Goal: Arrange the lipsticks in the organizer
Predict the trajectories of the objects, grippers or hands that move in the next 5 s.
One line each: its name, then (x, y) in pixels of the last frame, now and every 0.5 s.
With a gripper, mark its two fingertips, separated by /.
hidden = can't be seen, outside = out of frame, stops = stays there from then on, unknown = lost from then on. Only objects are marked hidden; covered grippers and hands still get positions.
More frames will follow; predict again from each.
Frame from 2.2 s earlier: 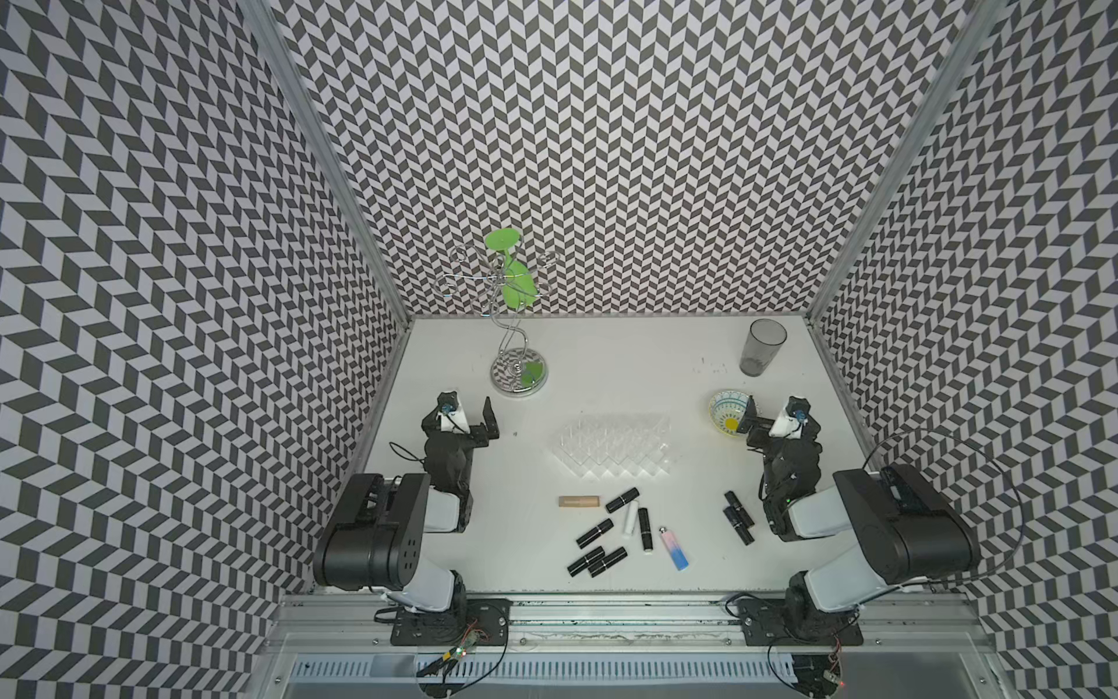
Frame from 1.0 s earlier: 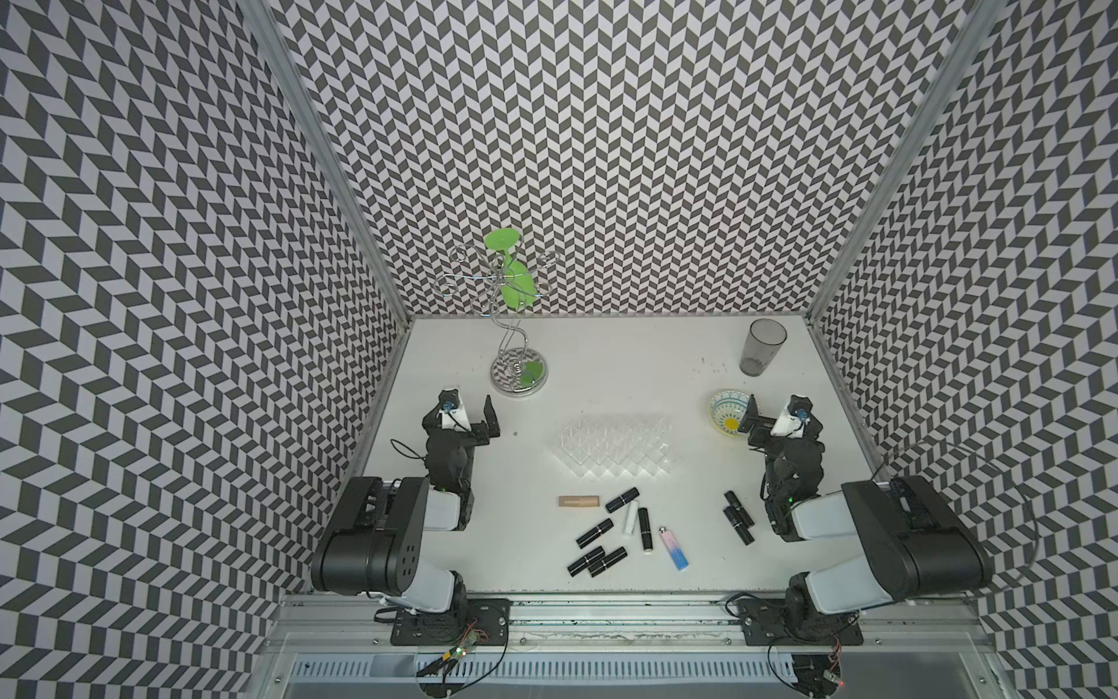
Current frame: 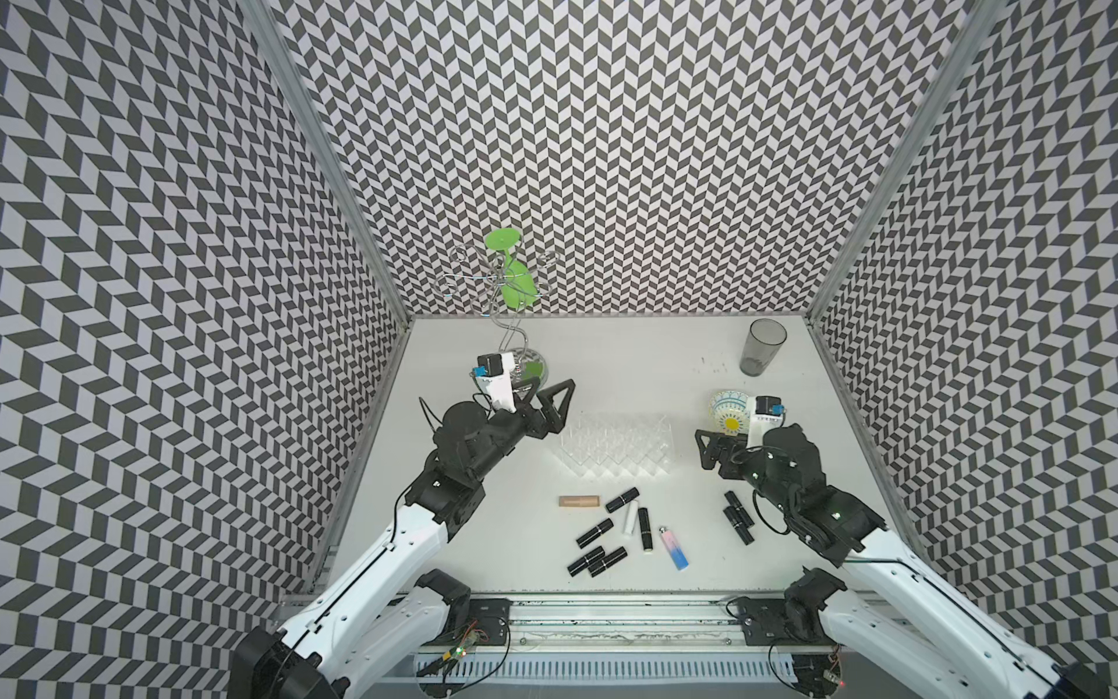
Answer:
black lipstick: (739, 509) (739, 509) (739, 509) (737, 509) (735, 510) (725, 498) (692, 460) (652, 444) (632, 468) (631, 467) (629, 457)
black lipstick: (739, 526) (739, 526) (739, 526) (720, 524) (701, 522) (682, 520) (669, 519) stops
robot's left gripper: (539, 379)/(572, 382) (569, 437)/(595, 447) (569, 434)/(594, 447) (570, 436)/(596, 449) (570, 434)/(594, 448) (571, 436)/(596, 448) (600, 450)/(618, 467) (632, 465)/(644, 492) (637, 463)/(646, 485) (640, 470)/(644, 479) (637, 466)/(641, 472)
robot's right gripper: (698, 432)/(738, 436) (709, 470)/(739, 476) (721, 490)/(744, 493) (727, 498)/(746, 500) (728, 500)/(739, 501) (722, 493)/(732, 494) (686, 439)/(695, 439) (636, 446)/(638, 441) (628, 465)/(629, 459) (627, 463)/(628, 457) (624, 462)/(630, 447)

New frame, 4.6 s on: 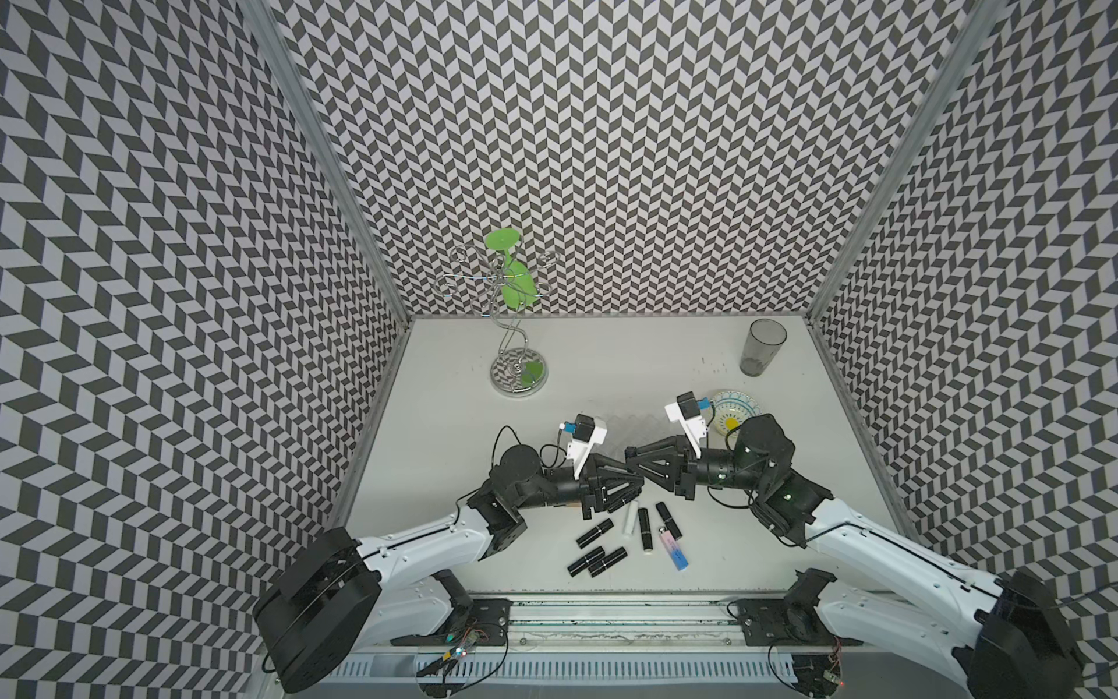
black lipstick: (631, 467) (629, 454) (621, 456) (618, 457) (618, 458) (617, 457) (624, 452) (655, 432) stops
robot's left gripper: (640, 471)/(643, 479) (635, 457)/(640, 462) (621, 462)/(627, 467) (622, 464)/(629, 469) (620, 465)/(627, 471) (620, 466)/(626, 471) (605, 453)/(639, 477) (598, 444)/(635, 466) stops
robot's right gripper: (627, 463)/(628, 458) (626, 447)/(636, 433) (626, 437)/(640, 429) (614, 457)/(625, 449) (615, 457)/(621, 454) (612, 457)/(618, 454) (614, 449)/(620, 445) (654, 417)/(664, 415) (654, 405)/(663, 403) (649, 409)/(658, 407) (647, 420)/(655, 418)

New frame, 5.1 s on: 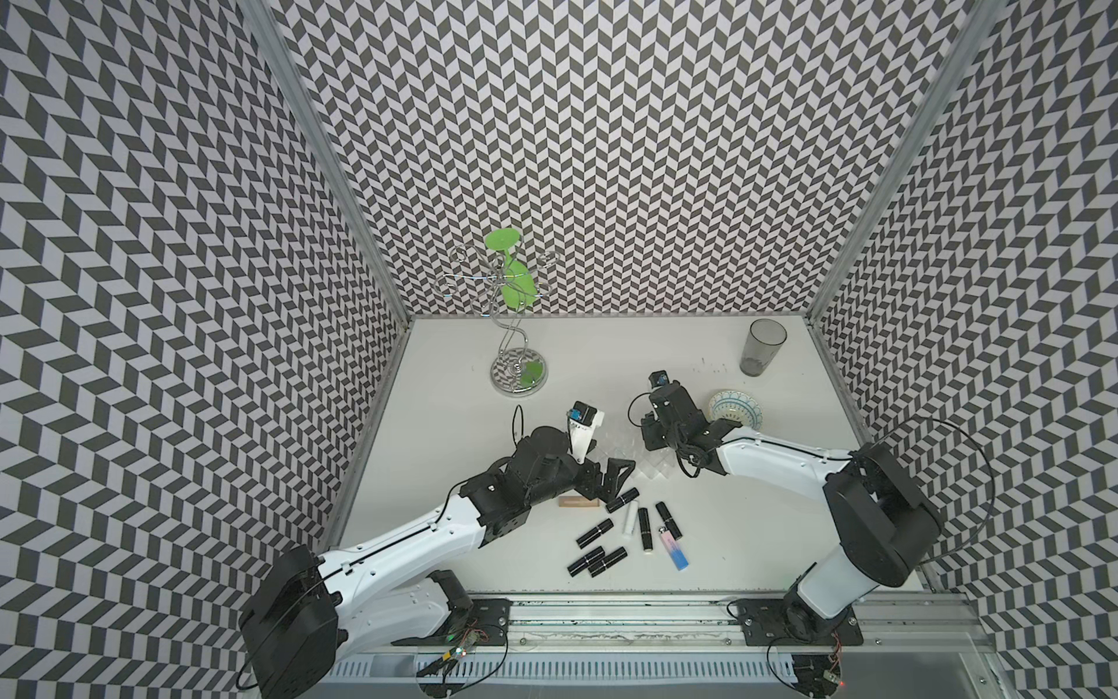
black lipstick: (608, 561) (608, 561) hidden hidden hidden hidden (643, 498) (636, 495) (636, 494) (639, 493) (637, 462)
robot's left gripper: (598, 444)/(634, 465) (597, 476)/(629, 494) (601, 538)/(624, 558) (607, 560)/(621, 574) (611, 563)/(622, 574) (621, 556)/(627, 563) (643, 494)/(650, 502) (632, 488)/(640, 495) (634, 491)/(641, 498) (633, 492)/(640, 500) (606, 473)/(646, 508)
robot's right gripper: (646, 421)/(656, 418) (642, 417)/(664, 412) (666, 456)/(685, 450) (671, 452)/(690, 447) (671, 452)/(690, 446) (673, 453)/(690, 447) (655, 461)/(665, 449) (648, 489)/(654, 479) (635, 491)/(640, 483) (635, 491)/(638, 488) (635, 478)/(639, 475)

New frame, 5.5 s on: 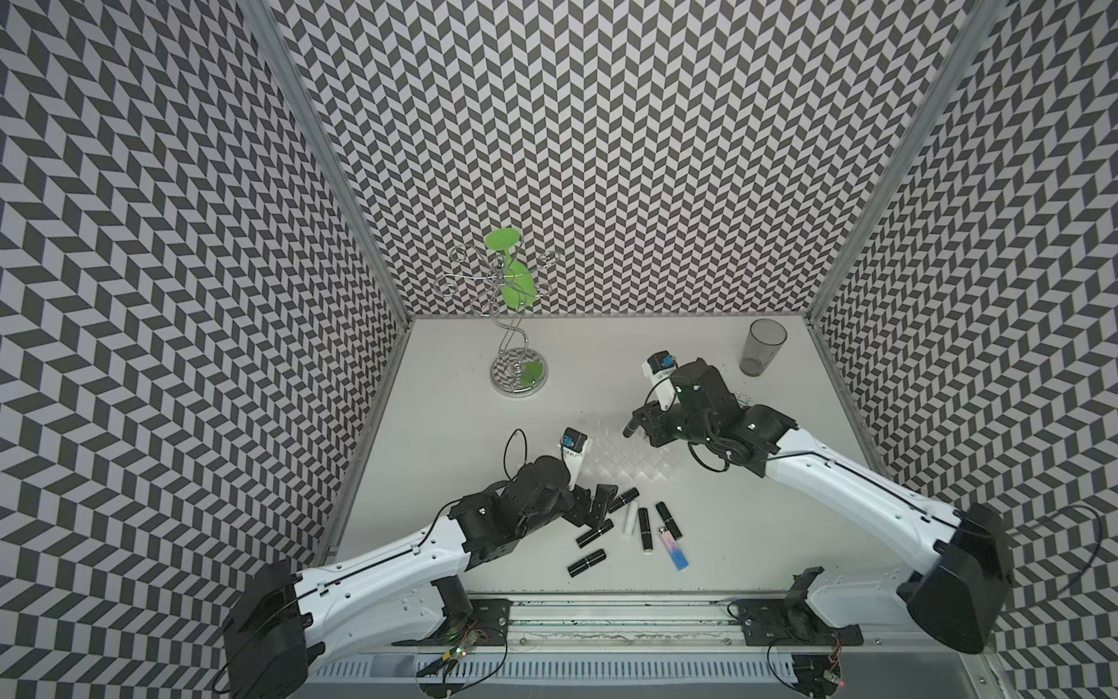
robot's left gripper: (575, 467)/(615, 488) (583, 477)/(622, 500) (583, 479)/(622, 502) (583, 480)/(622, 503) (583, 480)/(622, 503) (583, 481)/(622, 504) (583, 482)/(622, 505) (583, 485)/(622, 508) (585, 490)/(623, 513) (594, 514)/(622, 533) (583, 553)/(605, 567)
robot's right gripper: (635, 414)/(643, 411) (634, 408)/(642, 405) (635, 405)/(644, 402) (639, 407)/(648, 404) (643, 411)/(652, 408) (641, 414)/(650, 412) (649, 432)/(657, 429) (645, 438)/(654, 434) (634, 436)/(653, 428) (632, 425)/(654, 416) (654, 470)/(673, 461)

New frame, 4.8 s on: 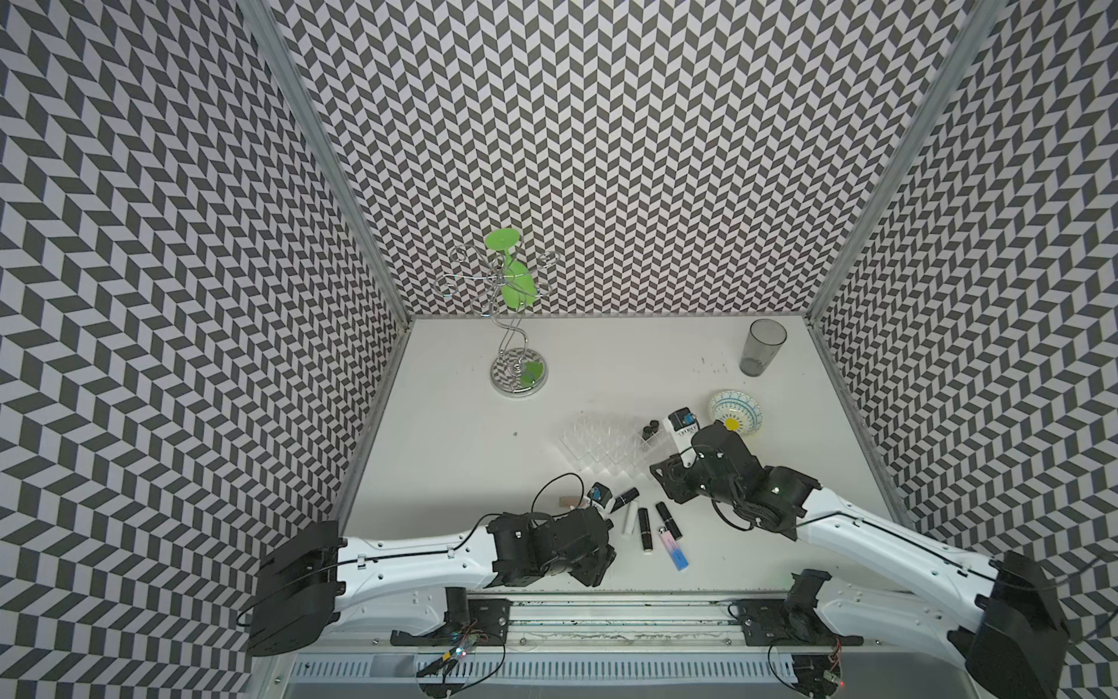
black lipstick: hidden hidden hidden hidden (619, 500) (622, 495) (622, 493) (621, 482) (618, 437) (627, 402) (630, 405)
robot's left gripper: (588, 539)/(614, 556) (575, 559)/(597, 573) (590, 561)/(598, 566) (626, 516)/(633, 522) (614, 496)/(621, 504) (616, 499)/(622, 507) (617, 500)/(624, 507) (602, 484)/(627, 509) (558, 462)/(595, 481) (561, 471)/(596, 491) (568, 476)/(602, 496)
robot's right gripper: (651, 468)/(670, 459) (654, 466)/(672, 457) (656, 468)/(674, 458) (660, 470)/(675, 460) (637, 475)/(645, 463) (622, 494)/(632, 480) (618, 493)/(625, 484) (614, 486)/(619, 481) (612, 426)/(620, 422) (628, 394)/(636, 391) (630, 394)/(639, 392)

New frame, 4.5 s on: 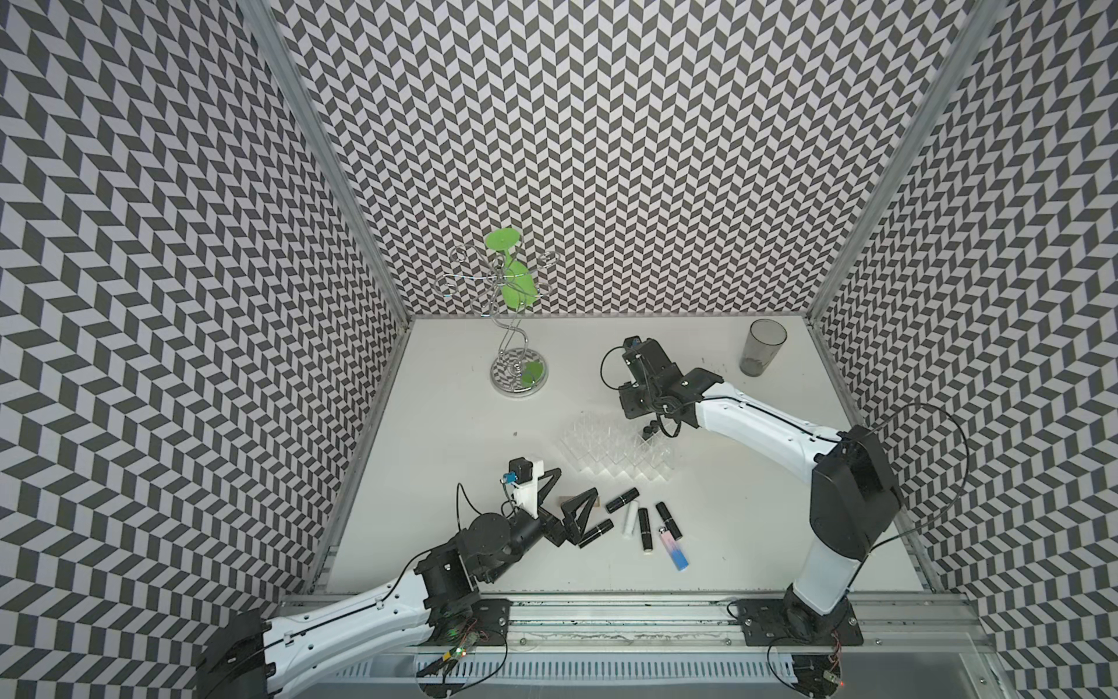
black lipstick: (627, 402) (630, 405) (633, 409) (635, 412) (635, 415) (634, 418) stops
black lipstick: (594, 533) (594, 533) (594, 533) (594, 533) (594, 533) (594, 533) (594, 533) (594, 533) (594, 533) (599, 522) (606, 508)
robot's left gripper: (561, 471)/(596, 491) (568, 476)/(602, 496) (574, 478)/(608, 499) (575, 479)/(609, 500) (575, 478)/(609, 499) (575, 478)/(609, 499) (576, 479)/(609, 501) (575, 489)/(607, 507) (584, 514)/(611, 529) (575, 530)/(600, 543) (591, 536)/(601, 541)
robot's right gripper: (628, 394)/(636, 391) (630, 394)/(639, 392) (634, 400)/(643, 398) (633, 402)/(641, 399) (634, 407)/(642, 405) (633, 409)/(641, 406) (630, 421)/(638, 418) (622, 420)/(639, 413) (627, 422)/(644, 415) (640, 463)/(655, 455) (642, 462)/(657, 454)

